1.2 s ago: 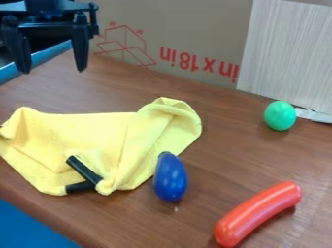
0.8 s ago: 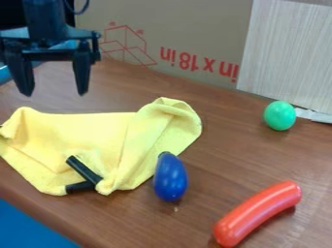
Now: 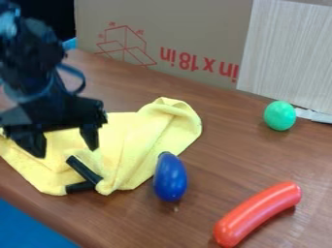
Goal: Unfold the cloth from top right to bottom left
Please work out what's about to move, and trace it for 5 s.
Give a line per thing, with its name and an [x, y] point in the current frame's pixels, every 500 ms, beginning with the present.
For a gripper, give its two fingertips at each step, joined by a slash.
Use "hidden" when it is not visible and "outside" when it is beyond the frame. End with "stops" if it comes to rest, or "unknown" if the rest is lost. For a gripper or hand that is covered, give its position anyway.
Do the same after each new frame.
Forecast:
yellow cloth with black taped corners: [101, 144] [101, 144] [101, 144] [101, 145] [100, 147] [100, 149] [99, 143] [98, 135] [98, 129] [94, 129] [94, 130]
black robot gripper: [40, 157]/[94, 150] [51, 168]/[101, 155] [51, 180]/[100, 168] [57, 179]/[103, 169] [64, 154]/[91, 147] [70, 129]/[80, 126] [71, 96]/[78, 94] [72, 66]/[79, 65] [75, 59]/[82, 57] [83, 60]/[89, 60] [81, 65]/[87, 65]

